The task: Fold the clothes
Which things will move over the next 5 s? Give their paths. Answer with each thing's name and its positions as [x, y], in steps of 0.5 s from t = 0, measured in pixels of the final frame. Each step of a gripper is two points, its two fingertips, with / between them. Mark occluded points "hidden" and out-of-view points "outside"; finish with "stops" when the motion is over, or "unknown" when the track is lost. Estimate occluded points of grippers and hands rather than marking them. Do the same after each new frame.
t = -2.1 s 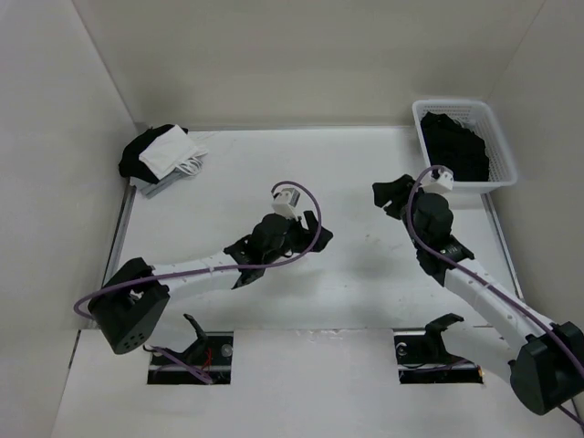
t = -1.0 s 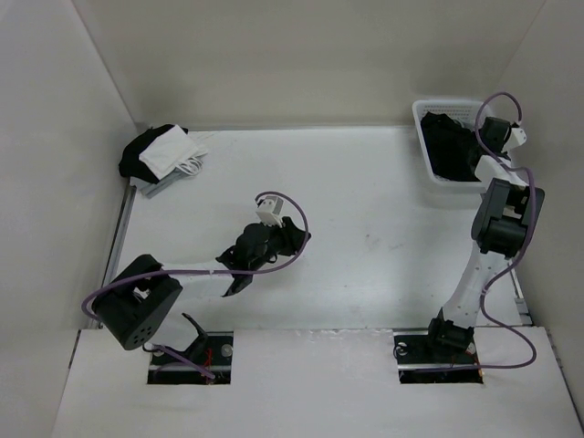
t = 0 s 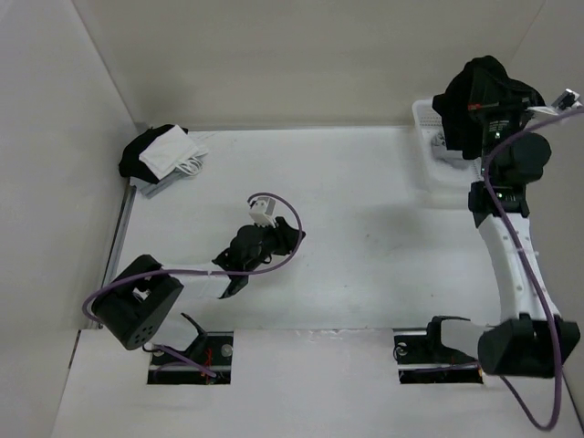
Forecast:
black tank top: [474, 105] [393, 173] [337, 243] [322, 263] [321, 263] [318, 253] [300, 223] [268, 199] [268, 184] [284, 206] [299, 228]
robot's left gripper: [295, 230]/[304, 231] [246, 220]/[257, 215] [278, 249]/[289, 250] [282, 269]/[295, 271] [280, 266]/[291, 267] [283, 244]/[285, 244] [257, 187]/[259, 187] [212, 161]/[214, 161] [226, 123]/[229, 122] [226, 153]/[233, 151] [231, 211]/[246, 206]
robot's right gripper: [480, 67]/[480, 67] [328, 204]/[338, 205] [357, 242]/[368, 246] [367, 259]/[374, 261] [361, 252]/[361, 252] [357, 230]/[357, 230] [345, 177]/[345, 177] [387, 147]/[387, 147] [343, 91]/[343, 91] [315, 154]/[315, 154] [334, 265]/[343, 260]

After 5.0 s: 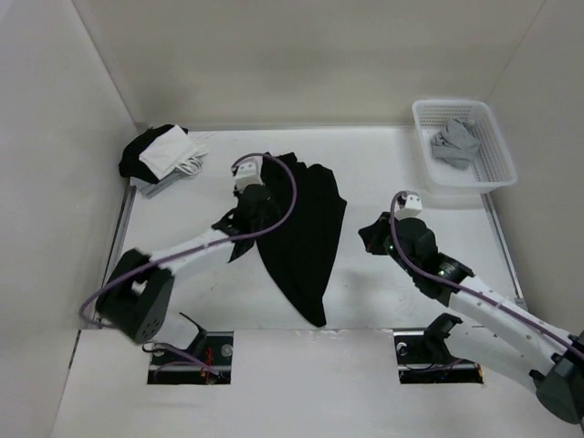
robot's left gripper: [262, 195]/[271, 193] [324, 198]/[331, 199] [321, 195]/[327, 196] [319, 195]/[325, 196] [318, 197]/[325, 198] [318, 196]/[323, 196] [316, 195]/[319, 195] [302, 186]/[306, 186] [310, 197]/[319, 197] [315, 194]/[323, 194] [314, 193]/[320, 193]
robot's right gripper: [358, 231]/[358, 231] [356, 235]/[356, 235] [354, 238]/[354, 238] [353, 240]/[353, 240] [352, 240]/[352, 240] [352, 242]/[352, 242] [351, 242]/[352, 242] [336, 241]/[346, 244] [339, 230]/[342, 231] stops

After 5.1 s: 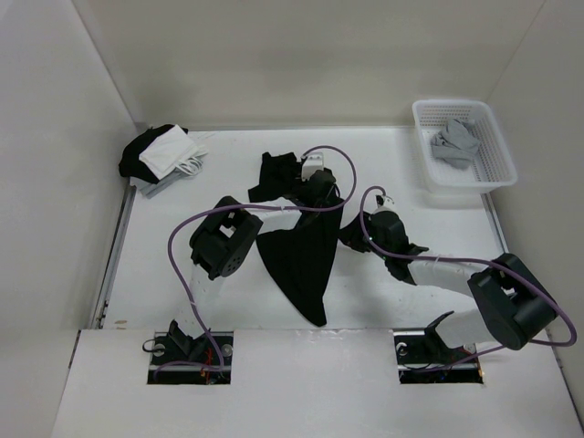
black tank top: [299, 228] [299, 228] [299, 228] [299, 228] [299, 229] [300, 230] [308, 229] stops
robot's left gripper: [312, 193]/[319, 193] [313, 190]/[319, 190] [315, 191]/[320, 191] [315, 192]/[319, 192] [313, 196]/[317, 196] [302, 196]/[305, 195] [285, 198]/[288, 197] [301, 193]/[306, 192] [302, 209]/[307, 207] [300, 208]/[306, 206] [308, 196]/[316, 193]
robot's right gripper: [337, 232]/[340, 233] [339, 231]/[345, 234] [341, 228]/[349, 232] [338, 218]/[347, 223] [339, 215]/[342, 218] [343, 211]/[343, 211] [353, 205]/[353, 205] [356, 201]/[356, 201] [357, 205]/[357, 206] stops

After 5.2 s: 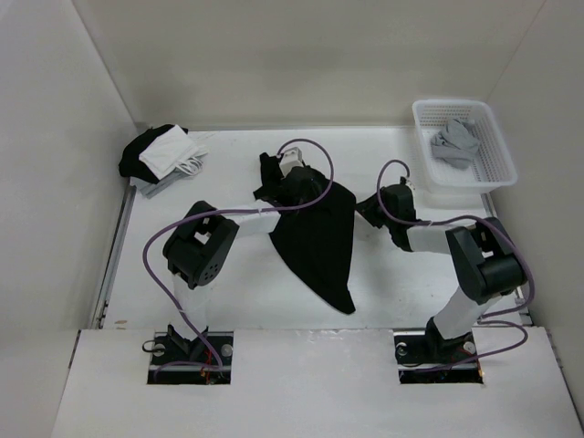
black tank top: [311, 227] [311, 227] [311, 227] [311, 227] [311, 226] [301, 221] [298, 224] [297, 225] [296, 224] [297, 218] [293, 202]
robot's left gripper: [310, 190]/[320, 187] [298, 209]/[306, 206] [301, 209]/[308, 206] [304, 209]/[308, 207] [294, 204]/[296, 203] [236, 240]/[238, 239] [223, 247]/[225, 245] [233, 248]/[235, 247] [229, 238]/[232, 237] [229, 225]/[232, 224] [122, 136]/[124, 135]
robot's right gripper: [355, 206]/[358, 208] [354, 200]/[356, 202] [346, 205]/[349, 208] [349, 207]/[354, 210] [347, 220]/[356, 226] [345, 190]/[345, 190] [348, 221]/[354, 223] [360, 280]/[368, 284] [358, 280]/[363, 283] [361, 263]/[361, 263] [460, 146]/[460, 146]

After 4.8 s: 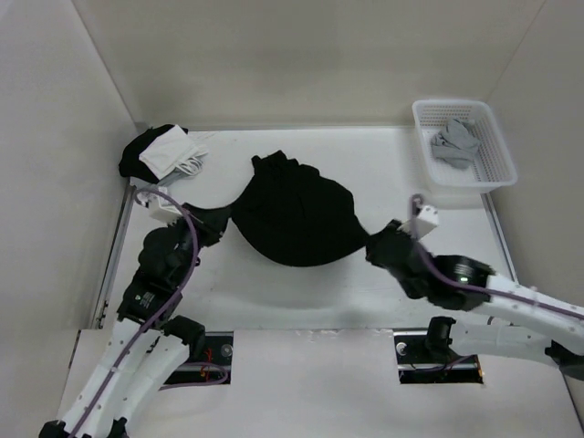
black tank top: [297, 213] [288, 191] [299, 199] [285, 105] [291, 154] [279, 216] [279, 221] [282, 200] [282, 192] [282, 185] [282, 185]
robot's left gripper: [226, 208]/[228, 207] [116, 120]/[118, 119] [200, 122]/[203, 120] [173, 69]/[176, 66] [194, 188]/[197, 187] [194, 255]/[196, 253] [201, 201]/[203, 199] [202, 142]/[205, 138] [227, 175]/[235, 168] [207, 232]/[217, 222] [213, 227]/[217, 221]
robot's right gripper: [365, 238]/[365, 238] [460, 132]/[460, 132] [395, 73]/[395, 73] [398, 18]/[398, 18] [373, 182]/[373, 182] [358, 286]/[358, 286] [352, 190]/[352, 190] [344, 133]/[346, 134] [348, 177]/[348, 177] [352, 219]/[360, 223] [350, 217]/[357, 222]

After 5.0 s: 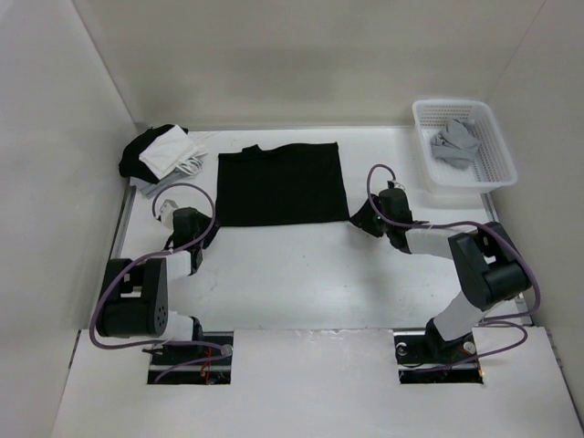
black tank top: [282, 185] [282, 185] [283, 187] [290, 214] [294, 230] [295, 232] [296, 226] [297, 222] [297, 220] [296, 221] [290, 223]
robot's left gripper: [211, 230]/[217, 221] [214, 224]/[216, 221] [215, 222]/[216, 220] [204, 193]/[206, 191] [173, 208]/[175, 207] [214, 213]/[216, 211] [215, 178]/[217, 176] [218, 229]/[220, 227] [226, 238]/[231, 234] [250, 240]/[255, 237] [232, 233]/[238, 228]
robot's right gripper: [351, 219]/[358, 223] [346, 213]/[353, 218] [346, 215]/[346, 215] [367, 202]/[367, 202] [396, 220]/[396, 220] [360, 204]/[360, 204] [365, 174]/[365, 174] [371, 217]/[371, 217] [367, 212]/[377, 218] [359, 213]/[368, 220] [342, 221]/[352, 228]

